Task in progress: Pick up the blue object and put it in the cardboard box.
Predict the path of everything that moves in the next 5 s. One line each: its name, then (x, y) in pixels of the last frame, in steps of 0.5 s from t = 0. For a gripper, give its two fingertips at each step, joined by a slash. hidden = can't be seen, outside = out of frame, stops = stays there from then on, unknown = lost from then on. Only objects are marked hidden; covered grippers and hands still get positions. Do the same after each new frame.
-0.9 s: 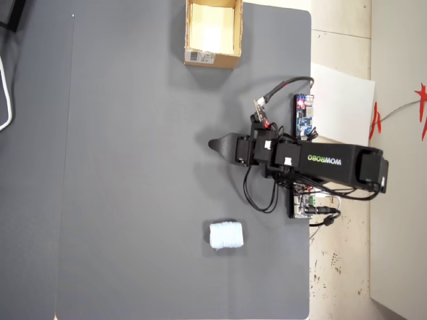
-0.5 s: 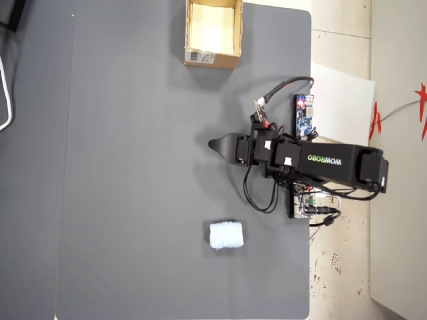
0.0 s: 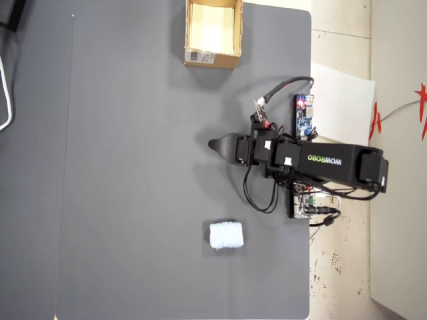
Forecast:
light blue yarn spool: (226, 235) (226, 235) (226, 235) (226, 235) (226, 235) (226, 235) (226, 235) (226, 235) (226, 235) (218, 242) (208, 239)
black robot gripper: (209, 144)/(211, 145) (209, 144)/(211, 145) (208, 146)/(211, 147) (210, 170)/(212, 169) (213, 209)/(214, 203) (219, 228)/(222, 215) (219, 233)/(227, 217) (229, 250)/(231, 225) (228, 252)/(232, 224) (216, 255)/(223, 231) (202, 252)/(213, 229)

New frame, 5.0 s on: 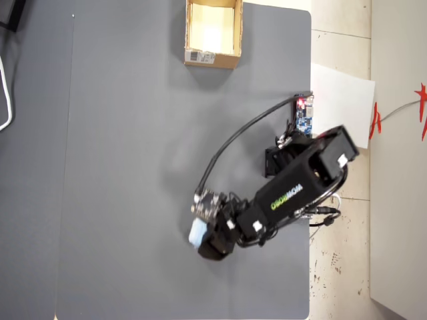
light blue yarn spool: (208, 239) (203, 203) (194, 115) (225, 49) (219, 20) (208, 14) (207, 29) (207, 33) stops
black robot gripper: (202, 252)/(213, 229) (191, 213)/(204, 199) (183, 112)/(197, 116) (221, 34)/(222, 53) (218, 4)/(219, 28) (214, 6)/(217, 32) (202, 39)/(205, 43) (204, 101)/(207, 103) (206, 150)/(209, 151) stops

